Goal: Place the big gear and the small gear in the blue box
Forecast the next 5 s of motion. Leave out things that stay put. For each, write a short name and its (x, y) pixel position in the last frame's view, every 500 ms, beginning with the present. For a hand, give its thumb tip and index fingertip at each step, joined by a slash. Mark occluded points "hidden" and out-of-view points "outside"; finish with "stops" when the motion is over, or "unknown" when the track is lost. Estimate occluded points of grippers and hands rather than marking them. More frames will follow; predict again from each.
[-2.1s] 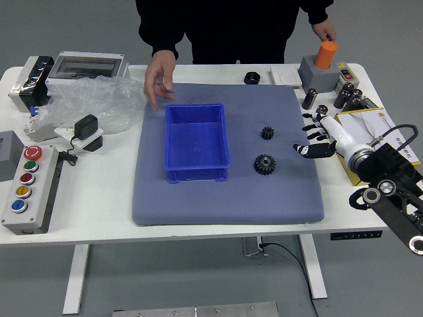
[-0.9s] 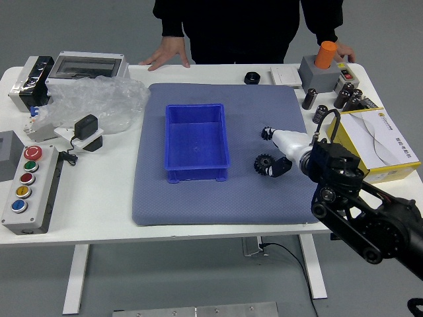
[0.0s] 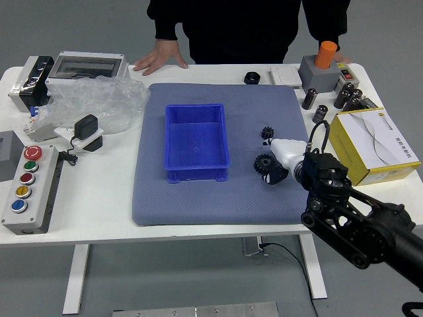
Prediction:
big black gear: (264, 164) (264, 164) (264, 164) (265, 163) (266, 158) (264, 135) (240, 119) (210, 119) (200, 138) (192, 155) (188, 159)
white and black robot hand: (264, 178)/(264, 143) (257, 177)/(258, 147) (254, 178)/(260, 153) (256, 172)/(261, 154) (258, 166)/(263, 148) (257, 144)/(262, 123) (233, 130)/(236, 108) (204, 131)/(206, 108) (193, 134)/(196, 107) (195, 131)/(204, 99) (213, 130)/(225, 102)

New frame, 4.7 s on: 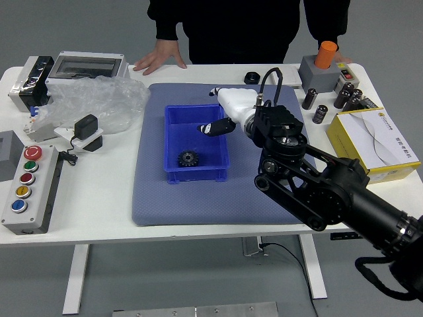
white and black robot hand: (199, 128)/(210, 94) (222, 131)/(235, 107) (241, 131)/(252, 114) (254, 131)/(263, 117) (258, 134)/(267, 122) (257, 137)/(266, 125) (259, 140)/(265, 127) (265, 141)/(265, 126) stops
human hand on the left: (186, 68)/(143, 75) (186, 68)/(143, 75) (186, 68)/(143, 75) (185, 68)/(144, 74) (182, 67)/(144, 74) (183, 68)/(144, 74) (181, 67)/(144, 74) (179, 66)/(144, 74) (177, 66)/(144, 73) (166, 51)/(159, 59) (163, 41)/(165, 51)

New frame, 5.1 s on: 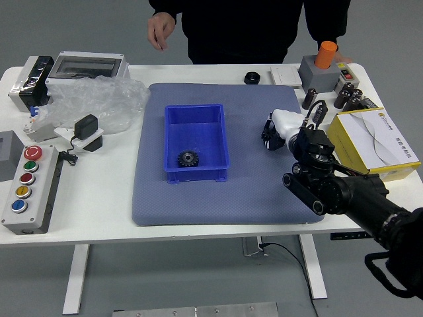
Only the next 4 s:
small black gear: (267, 135) (266, 137) (269, 135) (277, 121) (260, 108) (233, 103) (205, 109) (197, 123) (206, 141)
white and black robot hand: (266, 144)/(265, 128) (266, 146)/(264, 130) (268, 143)/(268, 127) (275, 129)/(276, 114) (259, 118)/(259, 101) (233, 115)/(231, 96) (206, 122)/(202, 102) (194, 132)/(192, 109) (184, 132)/(194, 100)
human hand on the left: (163, 40)/(165, 50) (167, 36)/(169, 48) (166, 35)/(169, 47) (169, 33)/(172, 45) (189, 57)/(168, 67) (192, 66)/(167, 75) (186, 66)/(164, 74) (172, 61)/(157, 69) (167, 59)/(160, 67)
human hand on the right: (337, 59)/(349, 63) (337, 59)/(349, 63) (337, 59)/(349, 63) (337, 59)/(349, 63) (337, 59)/(349, 63) (337, 59)/(349, 63) (337, 59)/(348, 63) (328, 59)/(340, 61) (300, 56)/(315, 55)

